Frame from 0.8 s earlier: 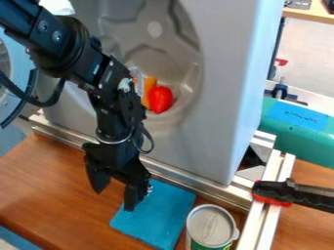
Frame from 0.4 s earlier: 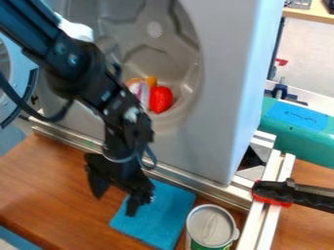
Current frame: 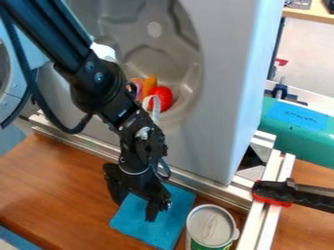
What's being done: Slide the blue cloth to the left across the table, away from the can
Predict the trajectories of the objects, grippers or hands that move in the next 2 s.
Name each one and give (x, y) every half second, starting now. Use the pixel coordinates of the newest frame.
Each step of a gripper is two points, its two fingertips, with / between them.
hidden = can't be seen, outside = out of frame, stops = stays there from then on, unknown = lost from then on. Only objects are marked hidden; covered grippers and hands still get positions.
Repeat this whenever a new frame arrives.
blue cloth: (153, 213) (145, 207) (136, 201) (72, 185) (70, 185)
black robot gripper: (118, 205)/(150, 221) (116, 200)/(146, 217) (114, 196)/(142, 214) (40, 180)/(71, 193) (39, 172)/(71, 185)

